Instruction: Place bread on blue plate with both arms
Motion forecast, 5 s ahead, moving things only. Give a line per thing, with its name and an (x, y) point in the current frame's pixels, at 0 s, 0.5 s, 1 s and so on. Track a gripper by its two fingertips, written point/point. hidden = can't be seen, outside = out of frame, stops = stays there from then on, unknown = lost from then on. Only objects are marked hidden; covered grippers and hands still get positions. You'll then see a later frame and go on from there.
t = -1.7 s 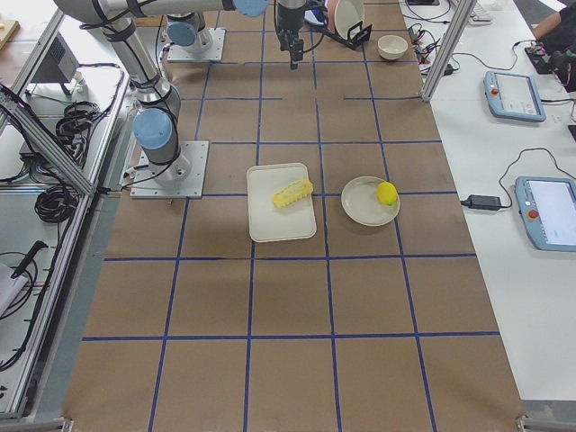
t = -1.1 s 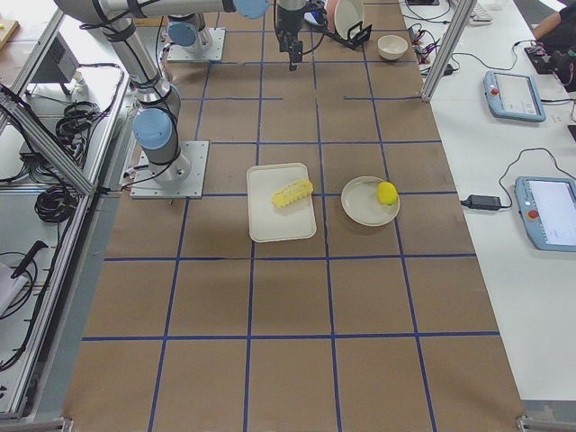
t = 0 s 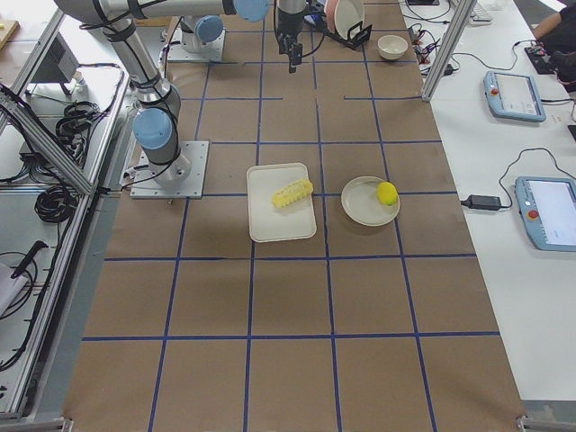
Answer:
yellow ridged bread: (292, 193) (292, 193) (292, 193) (292, 193) (292, 193) (292, 193) (291, 182) (289, 169) (286, 151) (284, 122) (282, 94)
blue plate: (313, 9) (313, 9) (313, 9) (313, 9) (313, 9) (313, 9) hidden hidden hidden hidden (324, 69)
left gripper: (292, 73)/(291, 67) (294, 72)/(292, 66) (296, 83)/(294, 76) (302, 120)/(299, 113) (308, 158)/(304, 150) (313, 191)/(308, 181) (312, 183)/(307, 174) (310, 168)/(306, 160) (308, 149)/(304, 142) (304, 122)/(302, 115) (301, 95)/(299, 87)

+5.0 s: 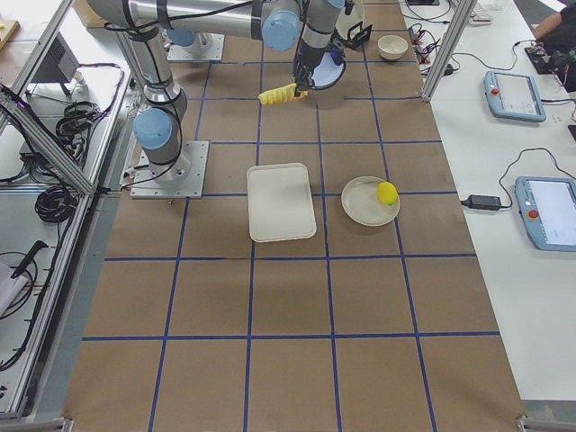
yellow ridged bread: (282, 94) (287, 88) (295, 85) (308, 89) (318, 93) (319, 95) (321, 98) stops
blue plate: (324, 69) (319, 81) (316, 90) (315, 95) stops
left gripper: (301, 95)/(299, 87) (305, 88)/(302, 82) (311, 85)/(309, 78) (324, 88)/(321, 82) (334, 91)/(331, 85) (336, 92)/(333, 85) (338, 92)/(335, 85) (334, 92)/(331, 85) (321, 91)/(319, 85) (309, 90)/(307, 84) (302, 91)/(301, 85)
right gripper: (337, 58)/(340, 60) (328, 65)/(330, 68) (322, 69)/(324, 73) (323, 65)/(325, 69) (324, 62)/(327, 66) outside outside outside outside outside outside

